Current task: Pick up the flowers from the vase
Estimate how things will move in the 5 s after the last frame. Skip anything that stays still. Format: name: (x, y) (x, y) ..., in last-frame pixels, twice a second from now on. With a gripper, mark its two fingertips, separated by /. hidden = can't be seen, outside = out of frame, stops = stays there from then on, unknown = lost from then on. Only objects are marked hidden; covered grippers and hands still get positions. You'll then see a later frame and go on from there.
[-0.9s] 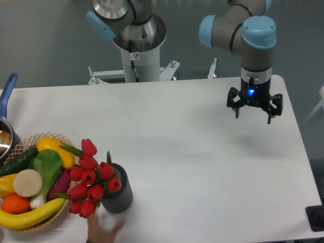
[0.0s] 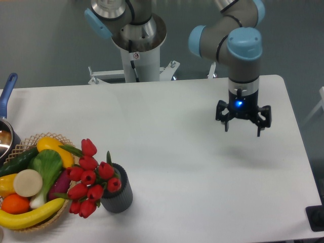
red tulip bouquet: (92, 180) (92, 180) (92, 180) (92, 180) (92, 180) (91, 179) (88, 181) (87, 182) (89, 171) (98, 154) (113, 140)
dark gray ribbed vase: (113, 188) (113, 188) (113, 188) (113, 188) (113, 188) (112, 188) (108, 186) (106, 182) (109, 181) stops
gripper: (258, 134)/(228, 130) (223, 160)/(195, 149) (187, 170)/(159, 153) (158, 180)/(133, 158) (138, 187)/(115, 162) (116, 189)/(96, 163) (103, 184)/(96, 174) (100, 179)/(100, 179) (97, 166)/(97, 166) (106, 152)/(106, 152) (116, 145)/(116, 145)

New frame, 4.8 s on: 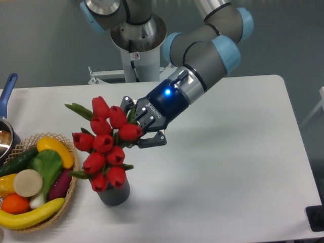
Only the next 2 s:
red tulip bouquet: (105, 145) (124, 133) (143, 120) (205, 137) (264, 164)
gripper: (113, 147)/(113, 147) (123, 137)/(122, 137) (138, 130)/(137, 128) (208, 137)/(206, 136) (260, 153)/(258, 152)

